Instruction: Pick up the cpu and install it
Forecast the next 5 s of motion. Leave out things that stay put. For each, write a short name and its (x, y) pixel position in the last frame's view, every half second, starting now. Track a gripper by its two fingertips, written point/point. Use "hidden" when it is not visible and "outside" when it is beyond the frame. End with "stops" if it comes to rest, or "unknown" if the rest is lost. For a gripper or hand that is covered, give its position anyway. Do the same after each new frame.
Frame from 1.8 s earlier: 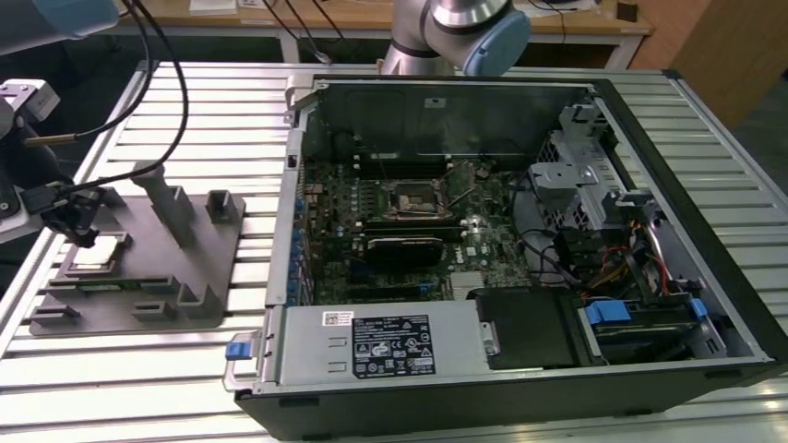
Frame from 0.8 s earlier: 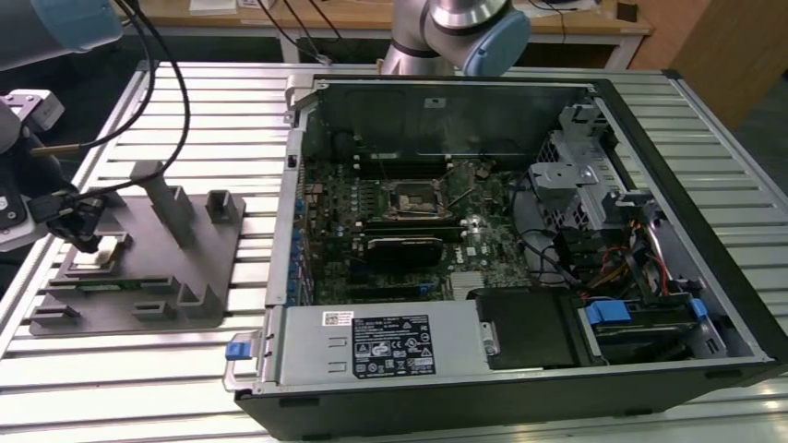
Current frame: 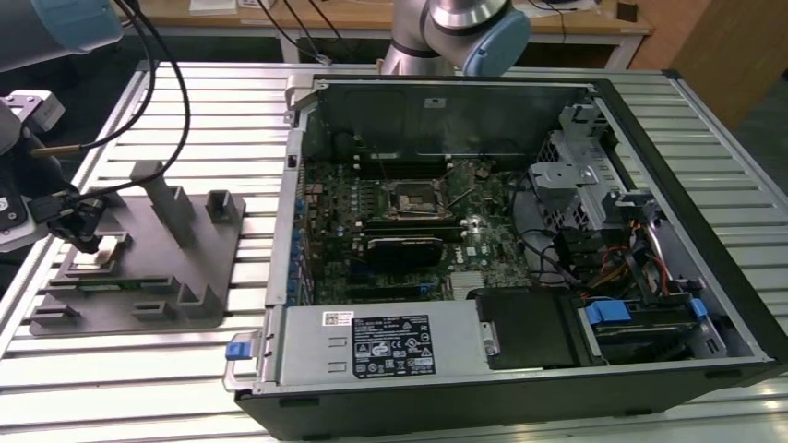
gripper: (92, 250)/(91, 250) (97, 250)/(86, 250) (103, 249)/(79, 249) (109, 249)/(71, 248) stops

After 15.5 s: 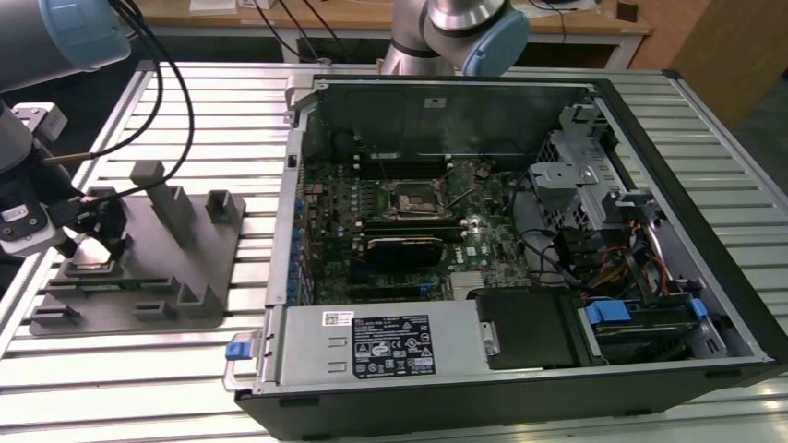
silver square CPU chip: (95, 252) (95, 252) (95, 252) (95, 252) (95, 252) (95, 252) (93, 250) (90, 247) (87, 245) (85, 242) (80, 237)
gripper: (117, 252)/(74, 254) (116, 253)/(74, 255) (116, 253)/(74, 255) (117, 253)/(74, 255) (117, 253)/(74, 255) (114, 254)/(78, 256) (114, 254)/(78, 256) (113, 253)/(77, 254) (110, 249)/(74, 251) (106, 245)/(69, 247) (101, 239)/(63, 241)

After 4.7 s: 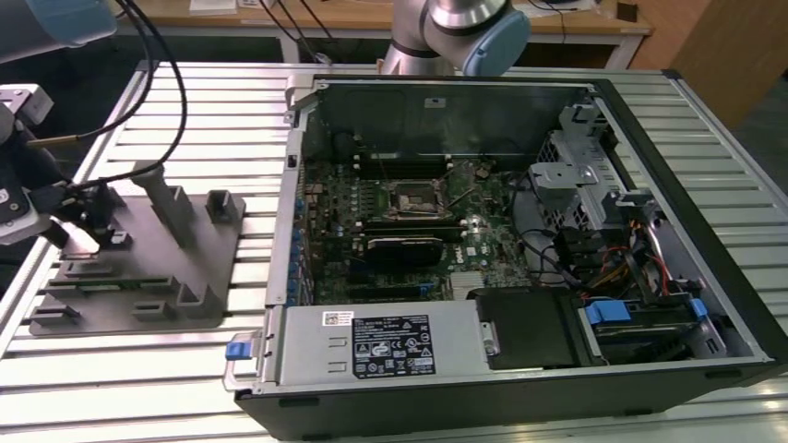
silver square CPU chip: (84, 241) (77, 234) (70, 228) (63, 221) (57, 214) (48, 206) (40, 198) (31, 190) (22, 180) (12, 169) (2, 158)
gripper: (104, 243)/(67, 244) (99, 237)/(61, 239) (92, 230)/(54, 232) (86, 222)/(46, 224) (80, 215)/(39, 217) (73, 208)/(32, 210) (66, 200)/(24, 201) (58, 191)/(15, 192) (50, 181)/(5, 183) (40, 170)/outside (31, 160)/outside

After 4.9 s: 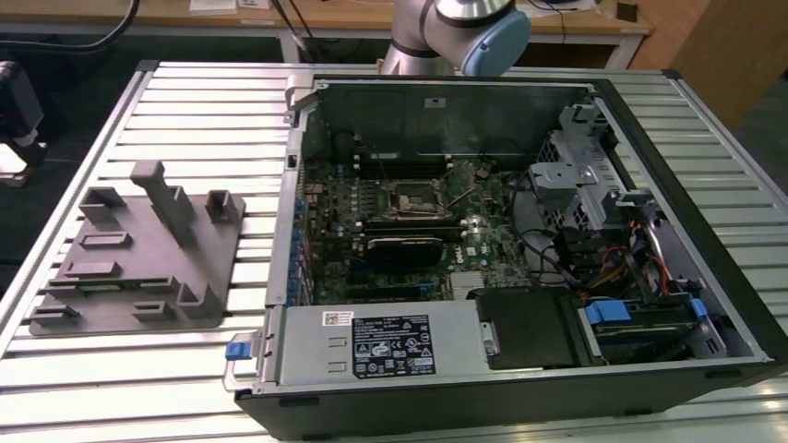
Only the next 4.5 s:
silver square CPU chip: (4, 160) (1, 149) (0, 139) (0, 137) (1, 135) (1, 133) (2, 132) (10, 132) (20, 132) (33, 132)
gripper: (33, 162)/outside (25, 152)/outside (17, 142)/outside (11, 135)/outside (11, 135)/outside (18, 135)/outside (28, 135)/outside (40, 135)/outside (52, 135)/(2, 136) (66, 135)/(16, 136)

